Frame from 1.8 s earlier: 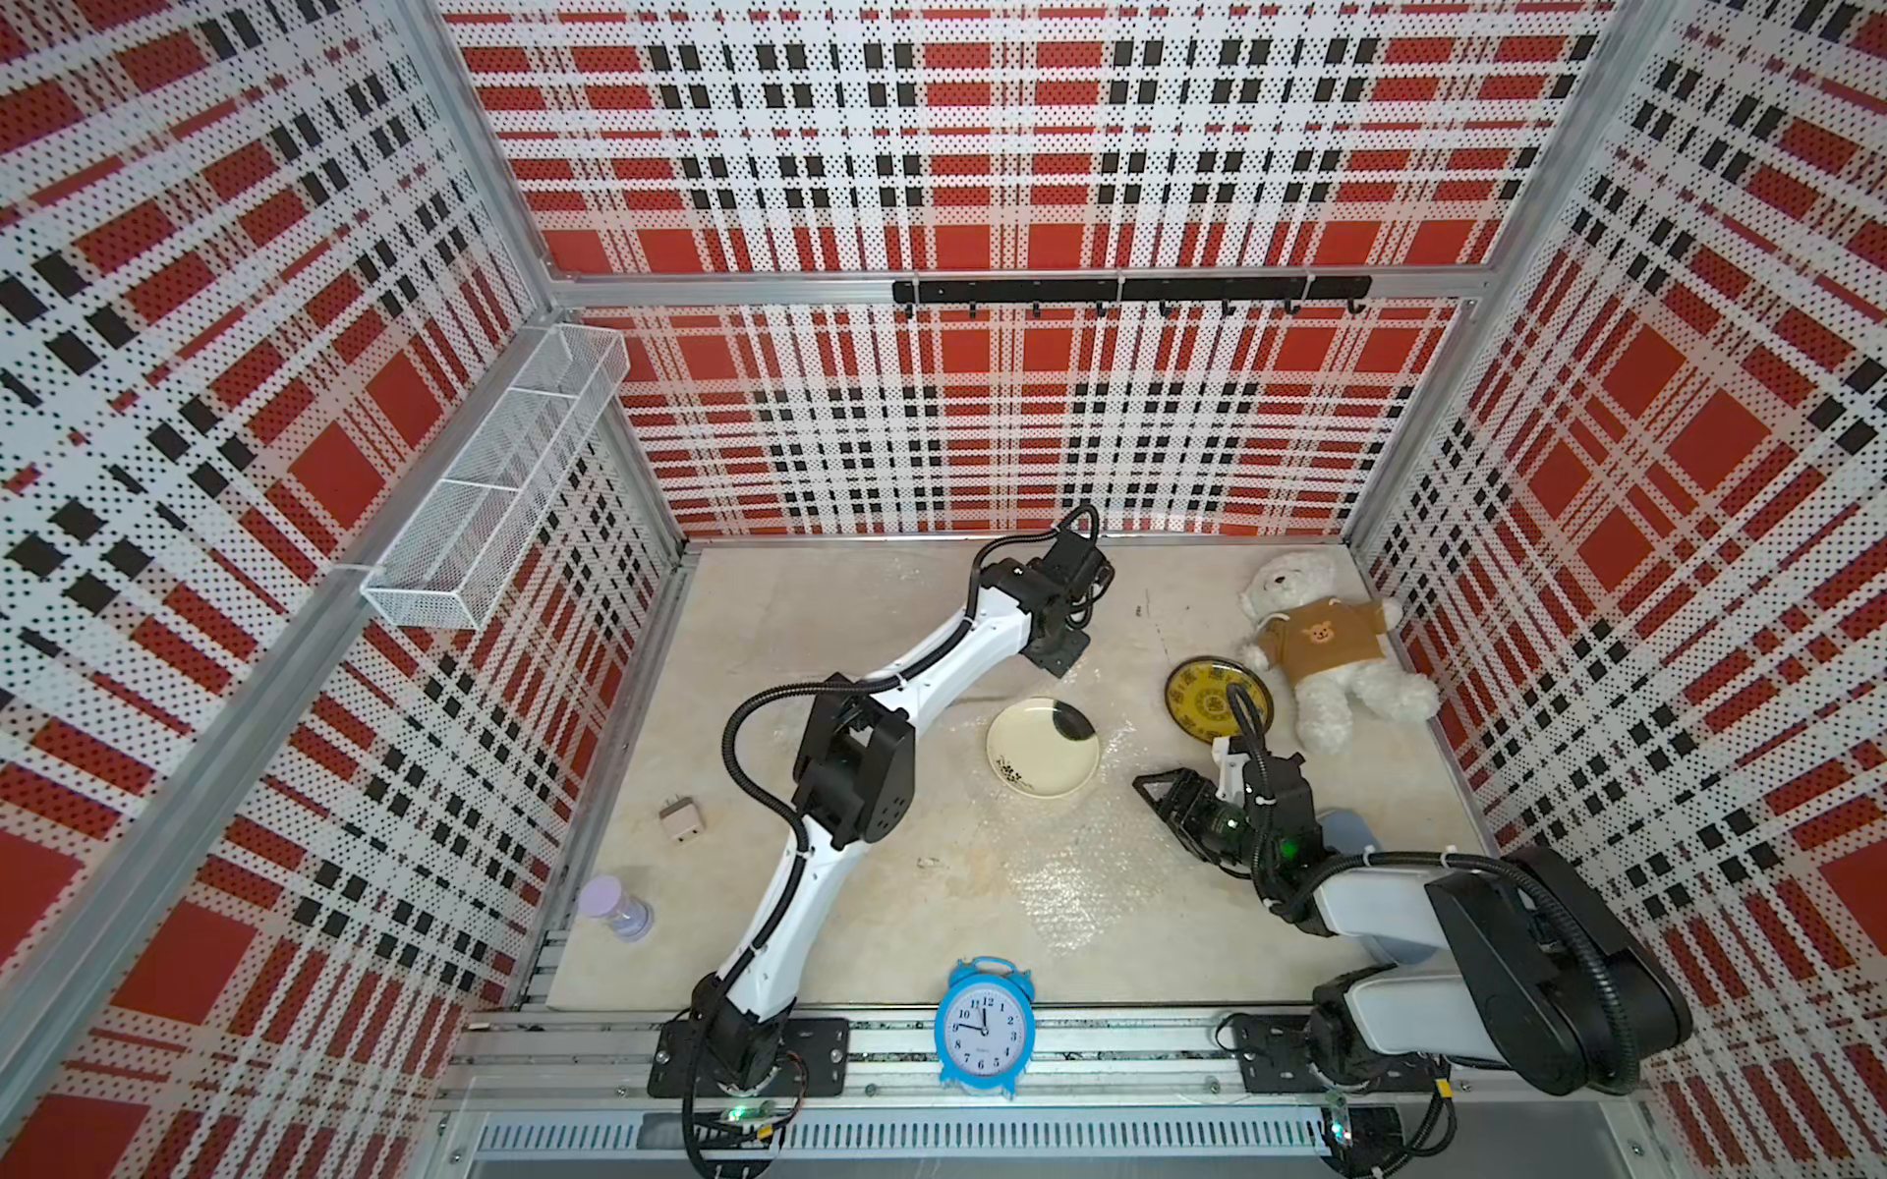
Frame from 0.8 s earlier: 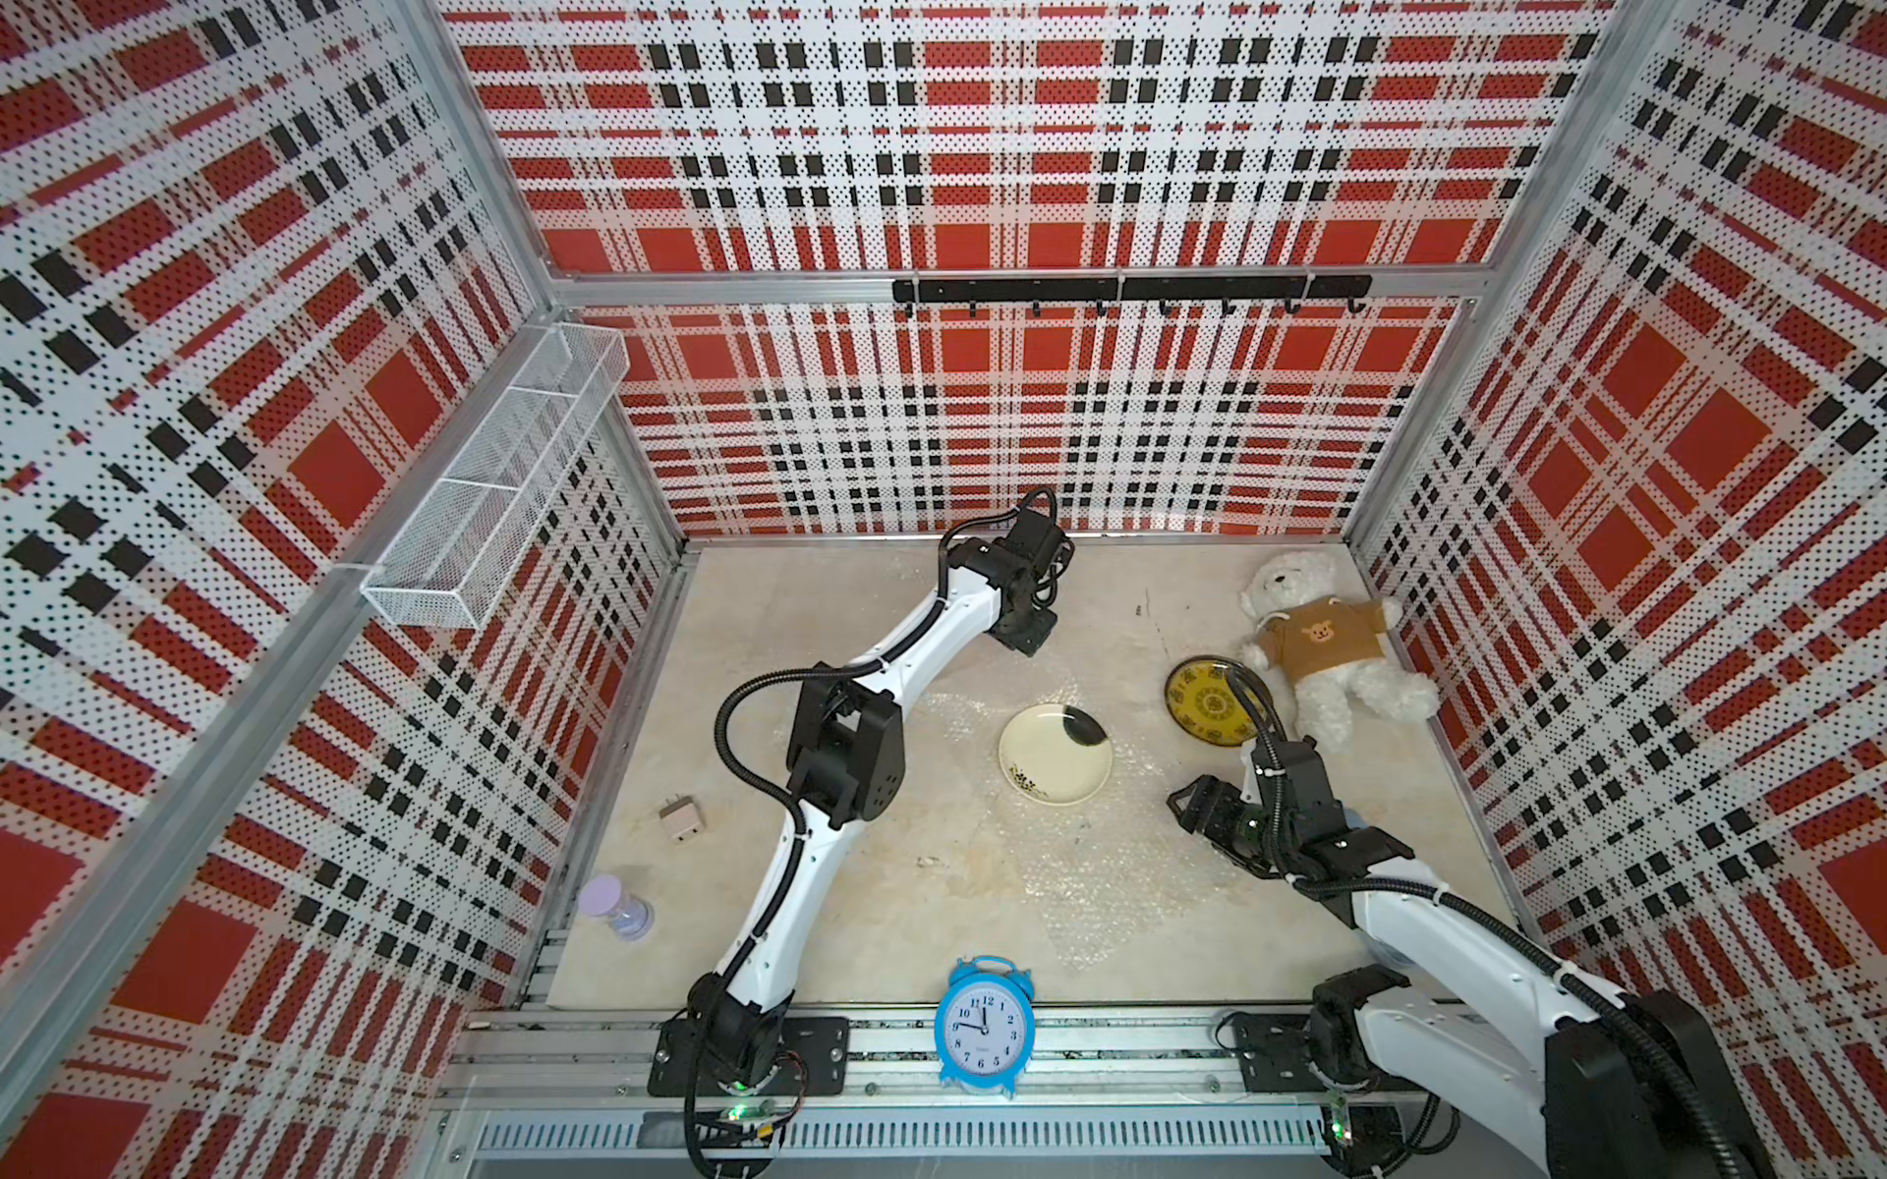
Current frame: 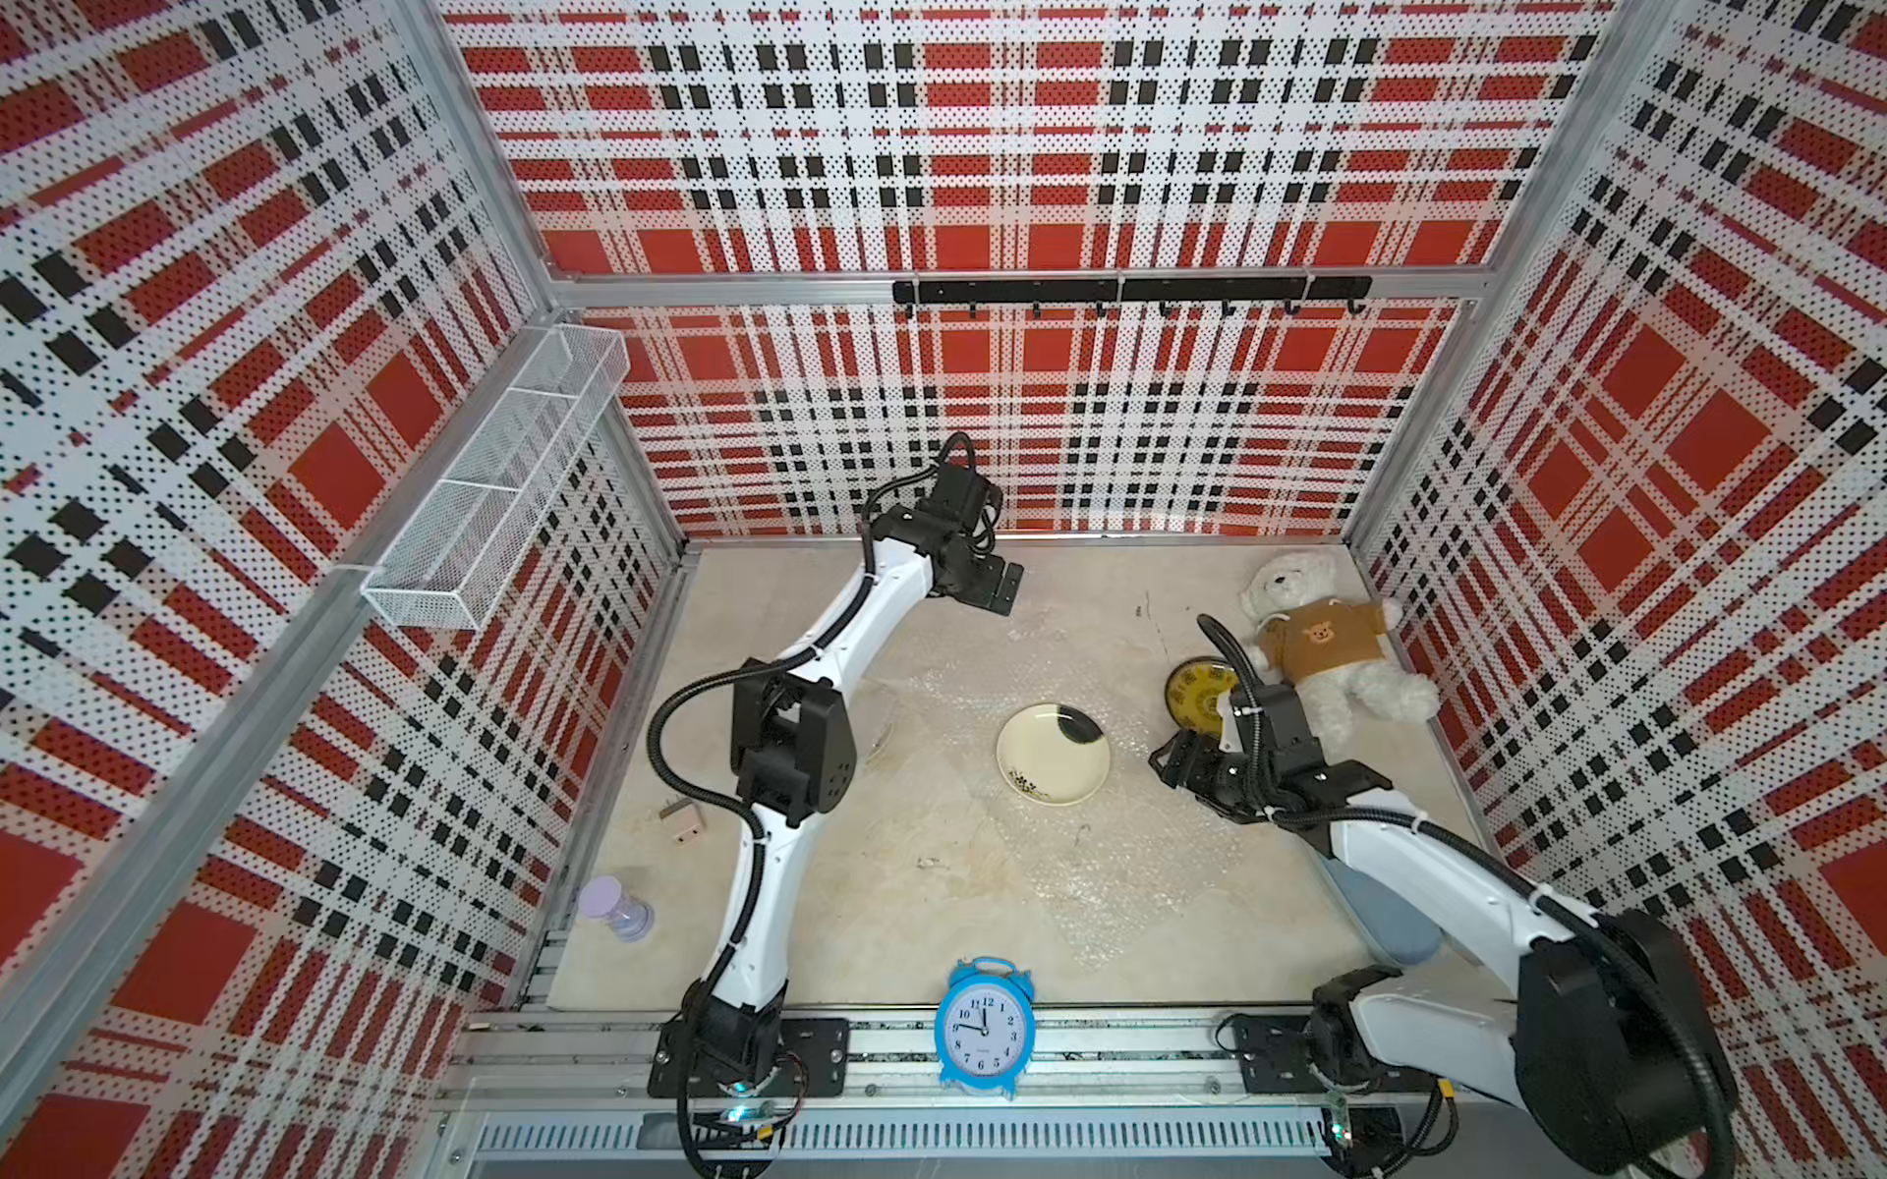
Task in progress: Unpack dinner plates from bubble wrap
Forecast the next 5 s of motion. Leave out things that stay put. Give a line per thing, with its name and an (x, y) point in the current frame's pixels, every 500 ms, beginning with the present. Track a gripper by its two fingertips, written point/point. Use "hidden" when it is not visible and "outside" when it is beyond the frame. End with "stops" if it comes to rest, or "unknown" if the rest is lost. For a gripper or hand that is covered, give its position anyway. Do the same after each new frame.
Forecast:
cream plate with dark patch: (1053, 752) (1053, 752) (1053, 752) (1053, 752) (1050, 752) (1053, 746) (1067, 724) (1122, 712) (1187, 703) (1209, 706) (1214, 705)
robot's left gripper: (951, 579)/(1014, 597) (953, 588)/(1018, 590) (948, 613)/(1012, 610) (945, 616)/(1007, 611) (943, 617)/(1005, 611) (941, 619)/(1003, 614) stops
robot's right gripper: (1150, 759)/(1192, 783) (1088, 738)/(1131, 759) (1080, 740)/(1112, 755) (1086, 749)/(1104, 757) (1090, 756)/(1097, 760) (1098, 753)/(1100, 754) (1106, 734)/(1107, 735) (1180, 726)/(1182, 728) (1231, 733)/(1232, 735) (1249, 737)/(1250, 739) (1253, 735)/(1255, 737)

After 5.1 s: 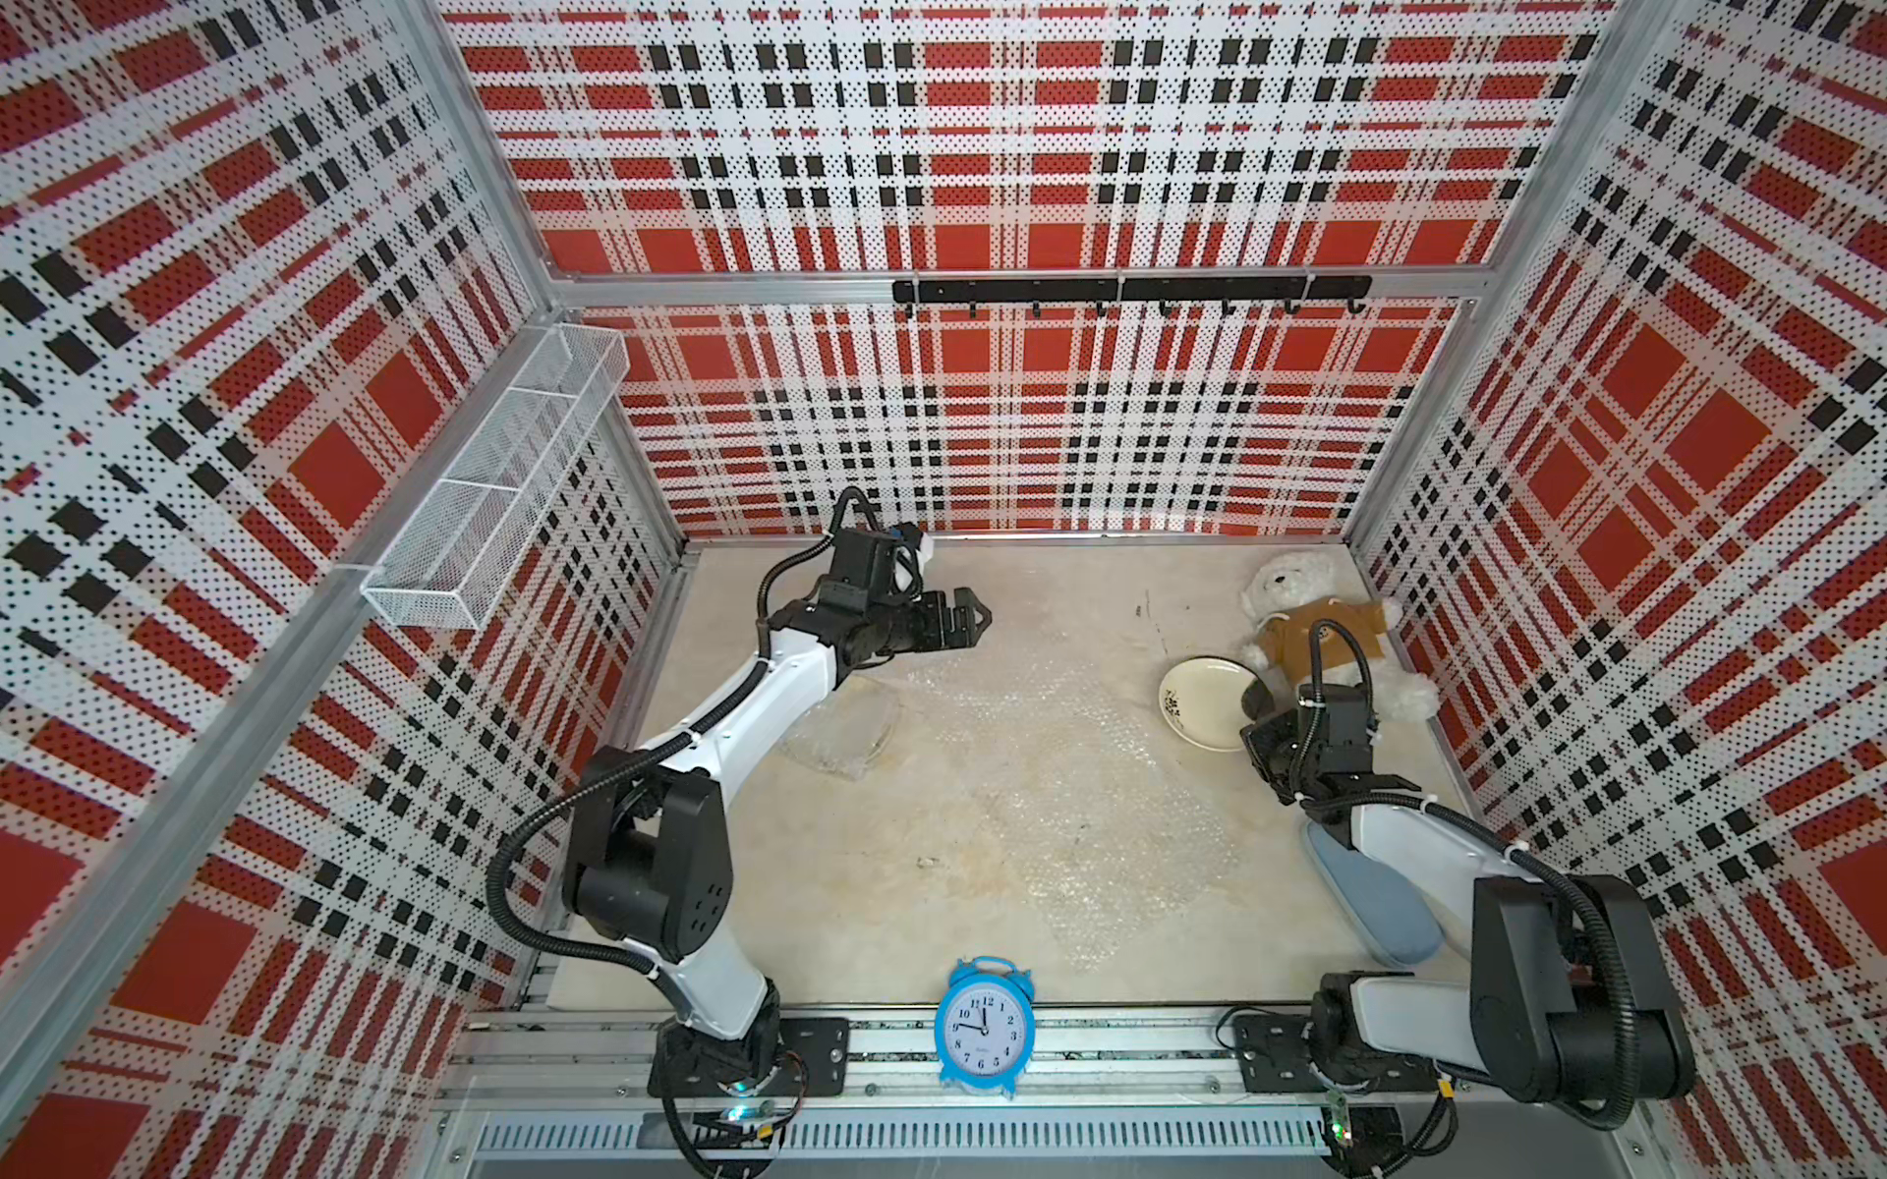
clear bubble wrap sheet: (1067, 802) (1067, 802) (1067, 802) (1067, 802) (1067, 802) (1067, 802) (1067, 802) (1069, 803) (1071, 777) (1048, 700) (993, 629)
robot's left gripper: (928, 625)/(988, 617) (929, 624)/(989, 615) (930, 627)/(989, 618) (894, 653)/(956, 634) (931, 764)/(990, 738) (954, 791)/(1012, 763) (974, 808)/(1032, 780) (1001, 803)/(1035, 784) (1011, 765)/(1014, 764) (1019, 607)/(1021, 606) (948, 543)/(951, 542)
robot's right gripper: (1255, 734)/(1256, 737) (1253, 732)/(1254, 734) (1255, 715)/(1267, 737) (1201, 644)/(1244, 677) (1104, 669)/(1158, 690) (1079, 724)/(1131, 742) (1071, 722)/(1121, 740) (1068, 723)/(1118, 740) (1077, 720)/(1130, 738) (1145, 645)/(1199, 668) (1146, 665)/(1200, 688)

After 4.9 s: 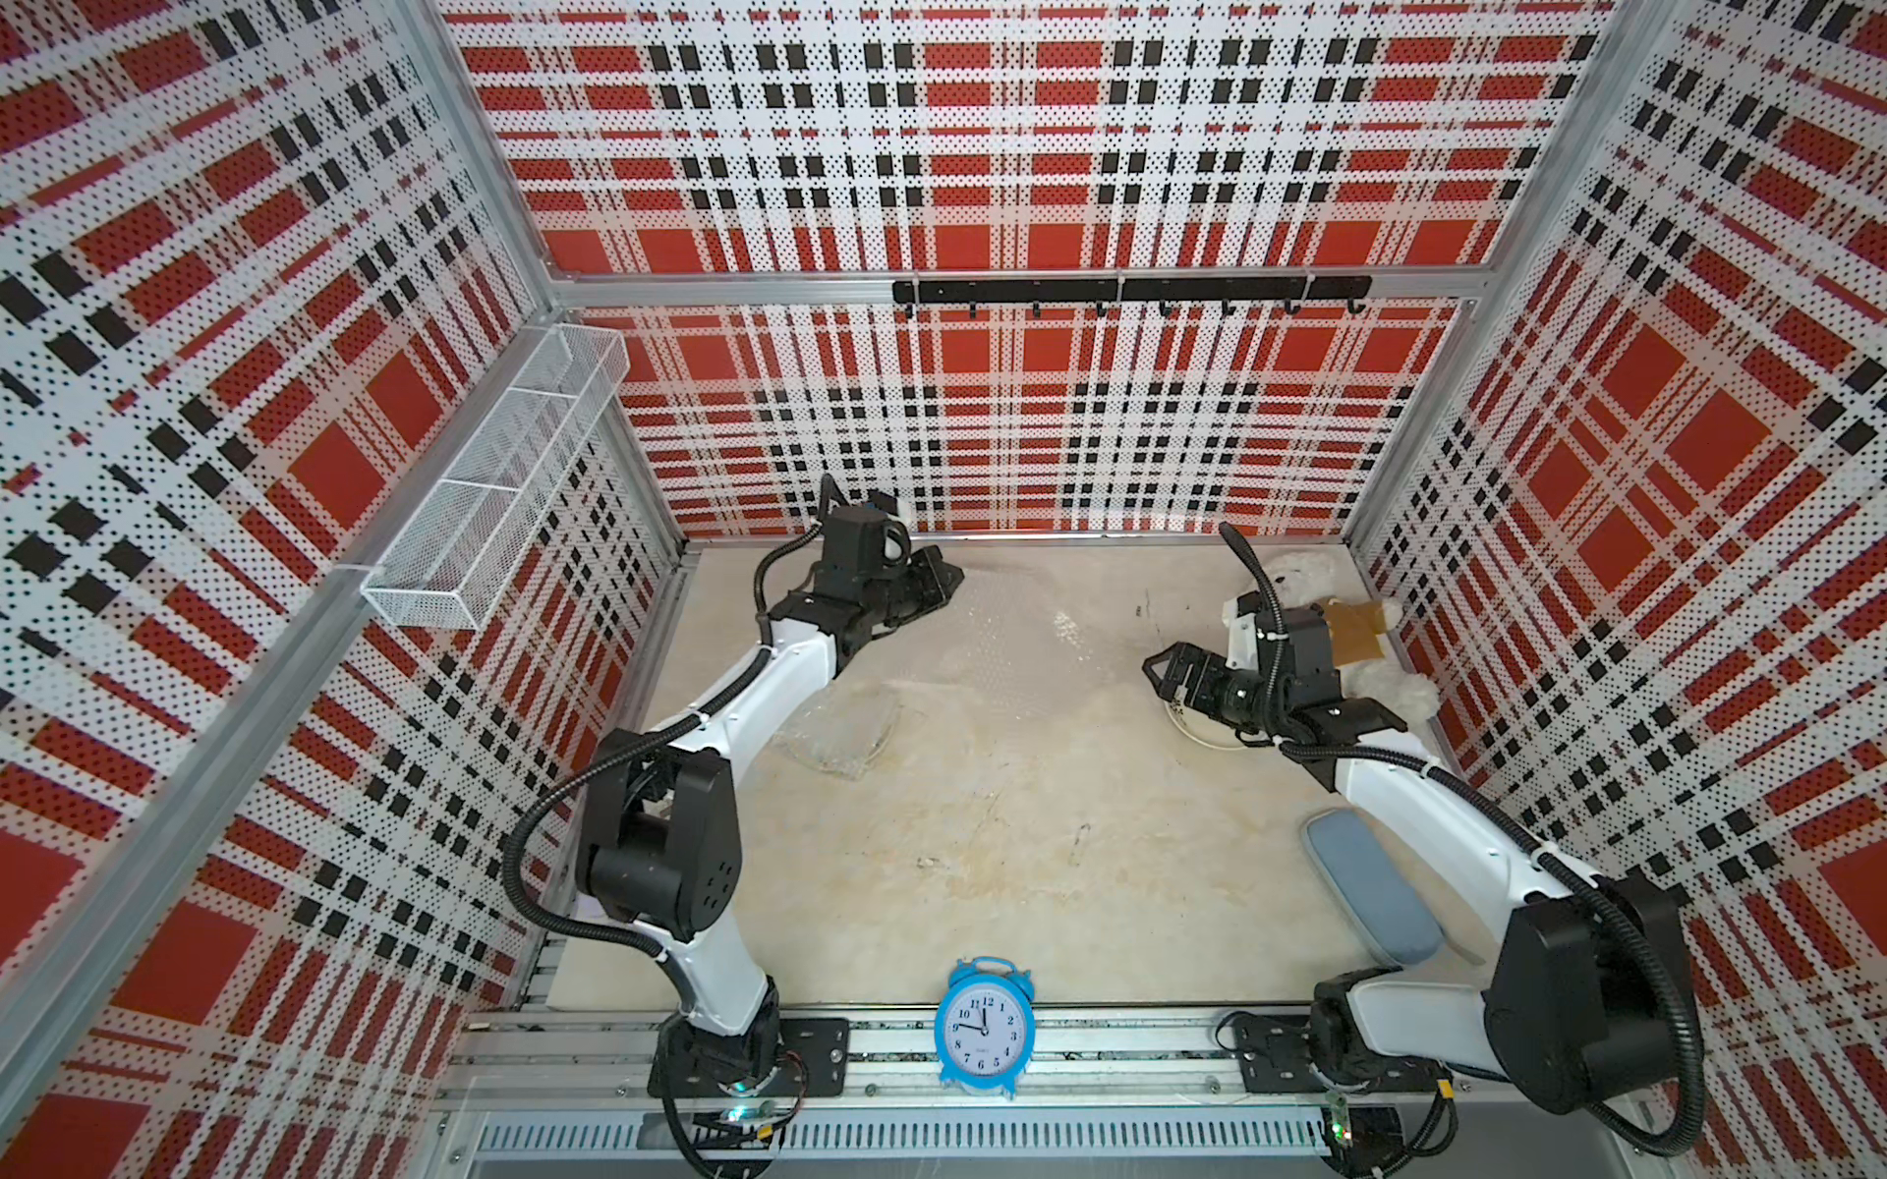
clear bubble wrap sheet: (1008, 637) (930, 597) (910, 602) (906, 618) (902, 631) (902, 631) (902, 631) (902, 631) (902, 631) (907, 621) (927, 614)
robot's left gripper: (959, 575)/(962, 574) (908, 481)/(911, 481) (866, 635)/(869, 634) (818, 600)/(820, 599) (825, 619)/(827, 617) (829, 615)/(831, 614) (832, 612)/(833, 611) (832, 610)/(834, 609) (833, 609)/(835, 608) (846, 608)/(848, 607) (865, 604)/(896, 589)
robot's right gripper: (1146, 664)/(1201, 688) (1144, 668)/(1197, 691) (1138, 673)/(1191, 696) (1098, 688)/(1151, 708) (973, 683)/(1010, 705) (919, 685)/(952, 711) (917, 689)/(935, 706) (923, 682)/(945, 705) (924, 685)/(934, 697) (965, 657)/(965, 657) (1002, 628)/(1003, 628)

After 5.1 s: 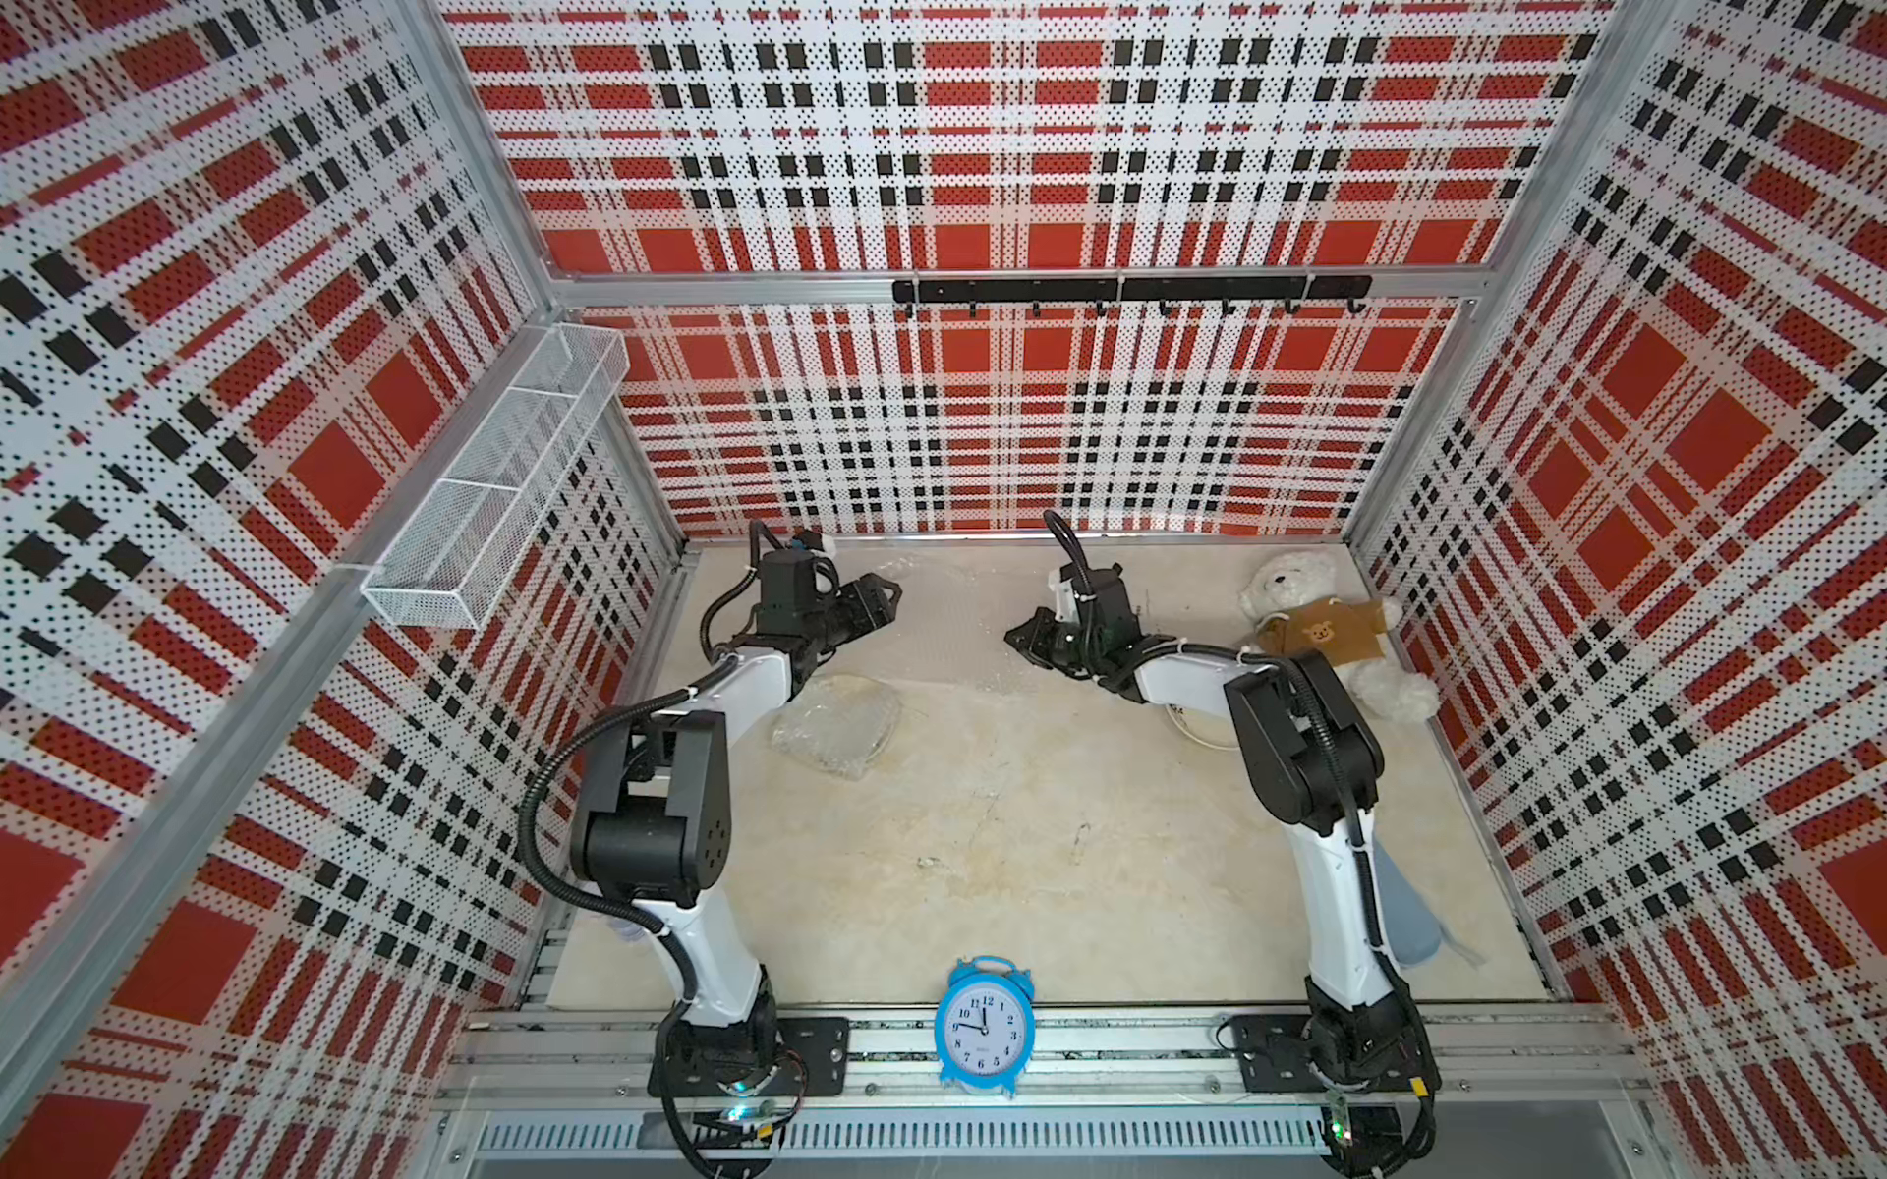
bubble-wrapped cream plate: (837, 725) (837, 725) (837, 725) (837, 725) (837, 725) (842, 723) (848, 720) (858, 719) (926, 763) (1017, 755) (1026, 760)
robot's left gripper: (860, 608)/(897, 590) (804, 648)/(856, 618) (777, 673)/(833, 637) (764, 749)/(814, 697) (789, 784)/(813, 732) (818, 765)/(828, 738) (827, 763)/(829, 758) (832, 760)/(834, 754) (889, 791)/(896, 784) (973, 775)/(986, 769) (945, 747)/(1000, 737)
robot's right gripper: (1006, 635)/(1007, 635) (1025, 650)/(1029, 651) (1030, 654)/(1061, 661) (1001, 665)/(1047, 668) (927, 721)/(972, 722) (934, 723)/(978, 725) (948, 715)/(992, 718) (967, 707)/(1012, 710) (992, 713)/(1037, 718) (1042, 728)/(1086, 736) (1084, 749)/(1121, 759)

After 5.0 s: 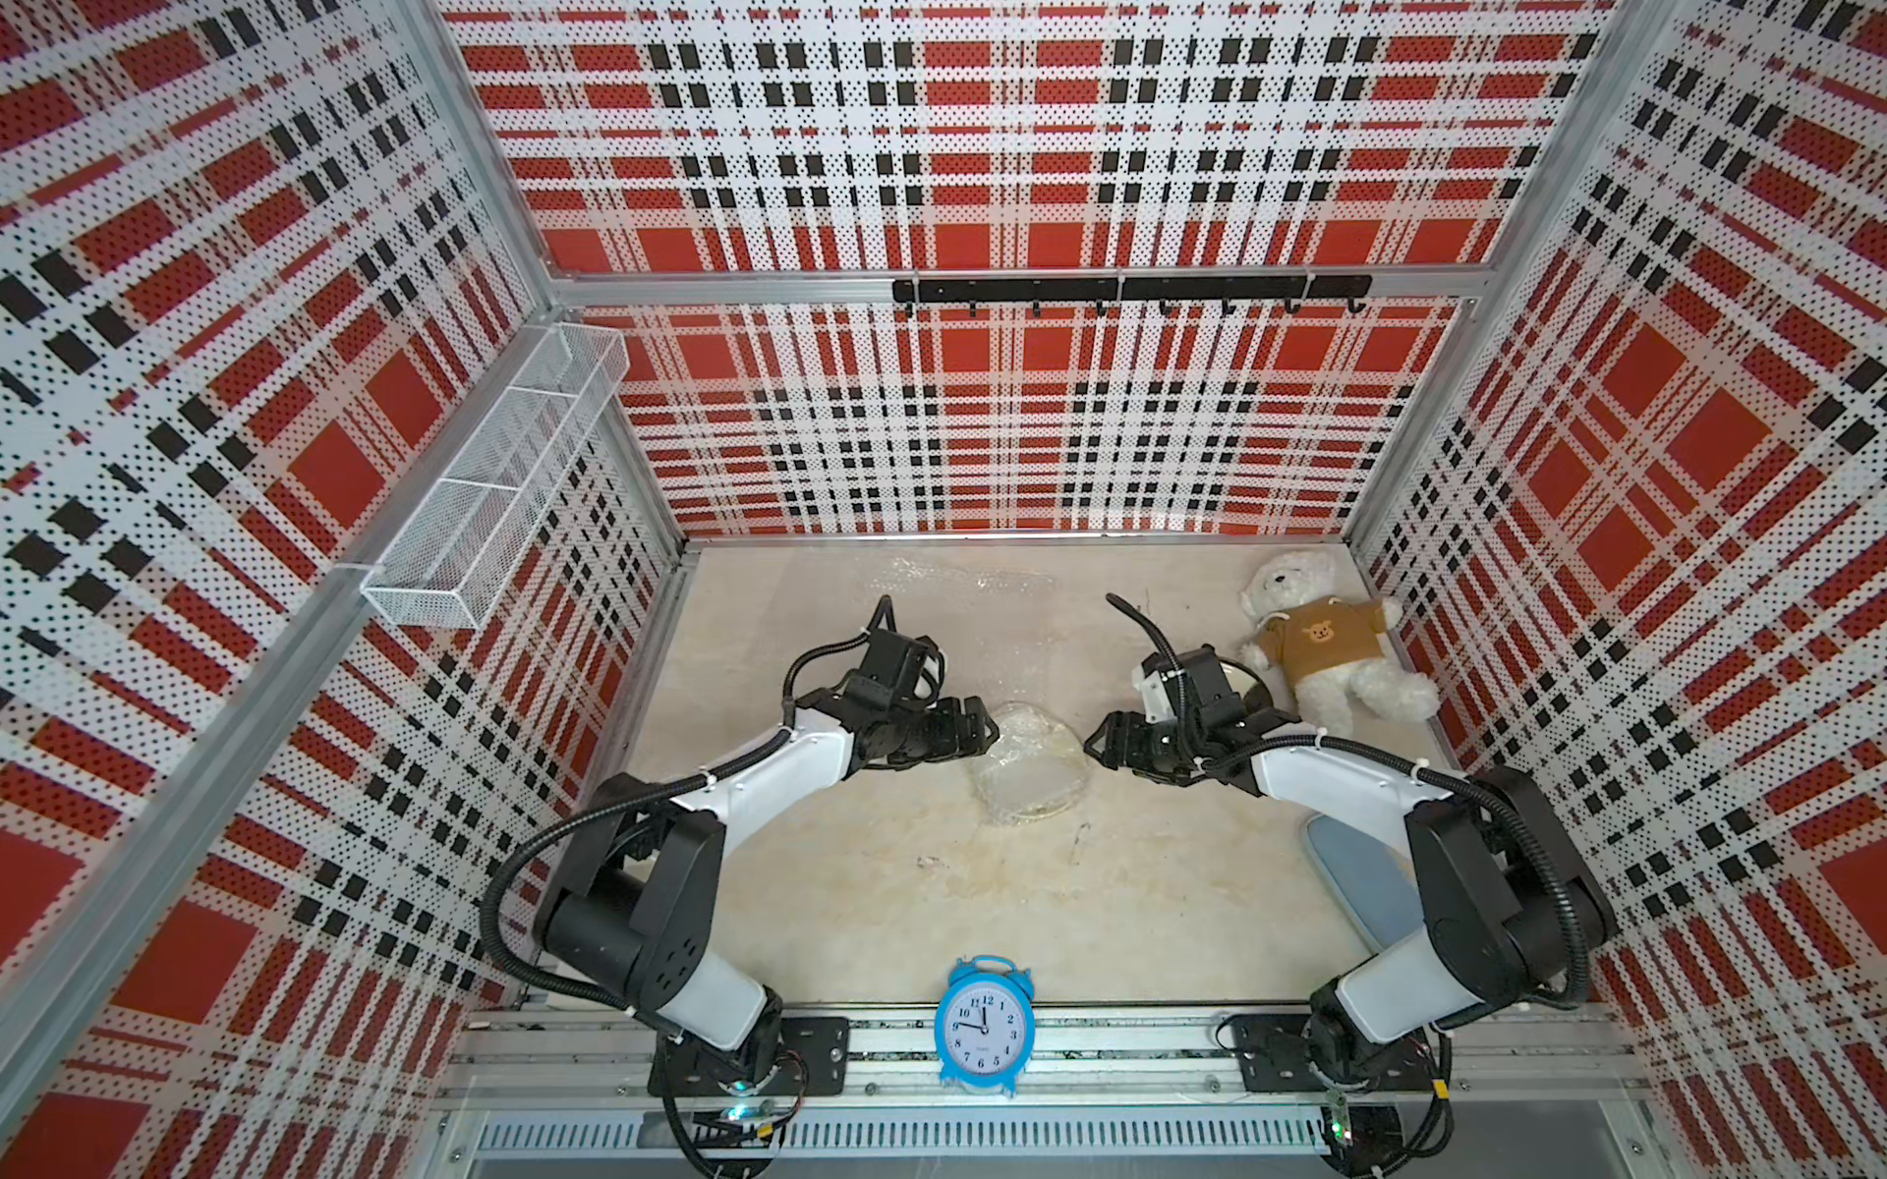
bubble-wrapped cream plate: (1026, 760) (1026, 760) (1026, 760) (1026, 760) (1026, 760) (1026, 760) (1026, 760) (1026, 760) (1020, 763) (1008, 763) (985, 760)
robot's left gripper: (945, 747)/(1000, 737) (997, 768)/(1051, 782) (1023, 767)/(1073, 796) (1034, 779)/(1074, 809) (1036, 780)/(1066, 804) (1039, 785)/(1042, 787) (1020, 755)/(1023, 756) (1012, 752)/(1015, 753) (1005, 752)/(1007, 753) (998, 747)/(1000, 748) (968, 743)/(970, 743)
robot's right gripper: (1084, 749)/(1121, 759) (1076, 763)/(1098, 769) (1067, 756)/(1085, 761) (1067, 757)/(1084, 762) (1066, 758)/(1083, 763) (1066, 759)/(1083, 763) (1061, 755)/(1090, 762) (1069, 759)/(1098, 768) (1054, 752)/(1081, 760) (1036, 754)/(1063, 762) (1038, 754)/(1057, 760)

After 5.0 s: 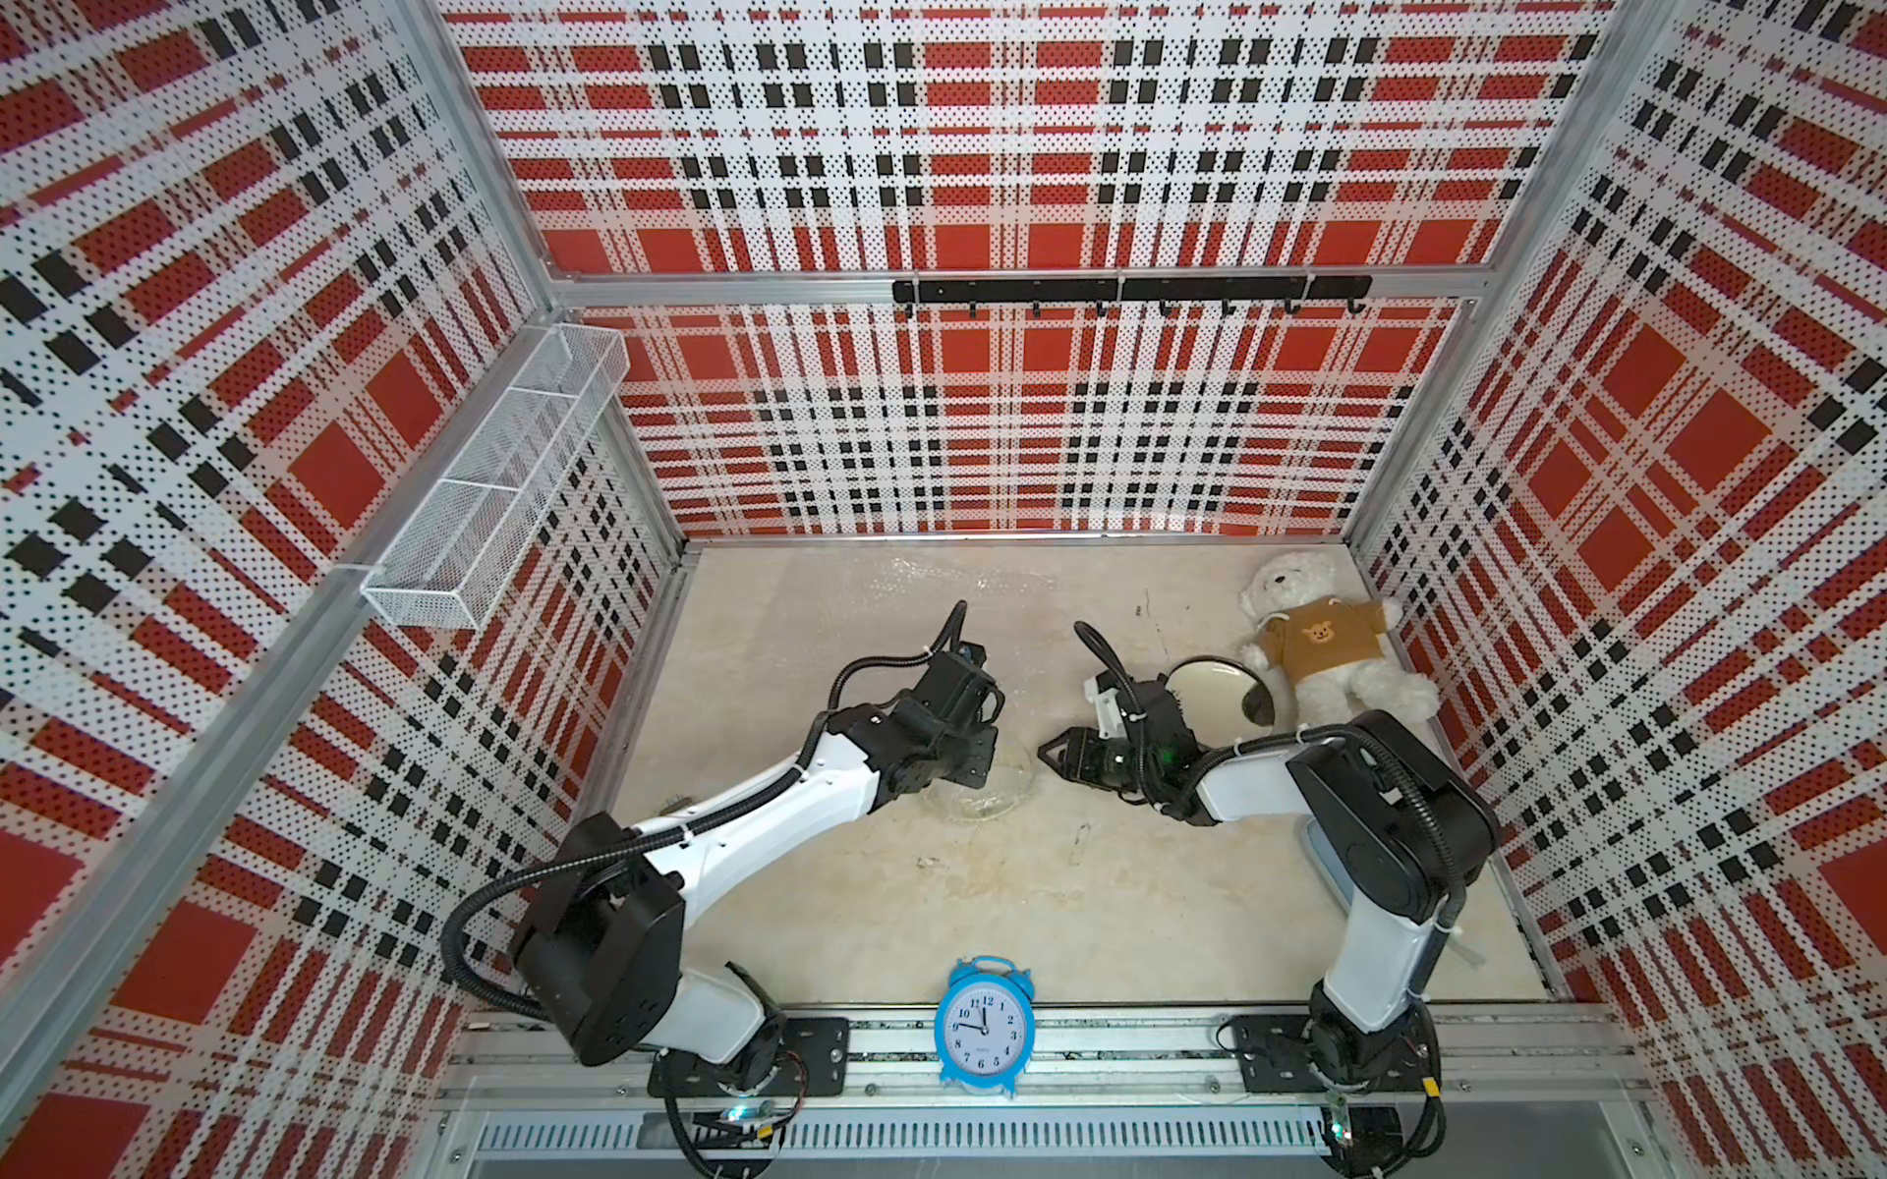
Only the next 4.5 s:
bubble-wrapped cream plate: (985, 760) (985, 768) (993, 773) (1003, 777) (1005, 778) (1003, 778) (991, 775) (1008, 775) (1029, 775) (1031, 773)
robot's left gripper: (968, 743)/(970, 743) (968, 742)/(970, 742) (999, 765)/(1002, 766) (1015, 762)/(1018, 764) (1015, 761)/(1017, 762) (1021, 757)/(1023, 758) (1020, 757)/(1023, 759) (1003, 740)/(1005, 741) (977, 747)/(979, 748) (946, 759)/(949, 759)
robot's right gripper: (1038, 754)/(1057, 760) (1043, 763)/(1063, 769) (1031, 760)/(1043, 763) (1023, 764)/(1051, 769) (1047, 760)/(1077, 765) (1024, 763)/(1044, 765) (1025, 763)/(1029, 764) (1054, 767)/(1056, 768) (1078, 777)/(1080, 778) (1088, 777)/(1090, 778)

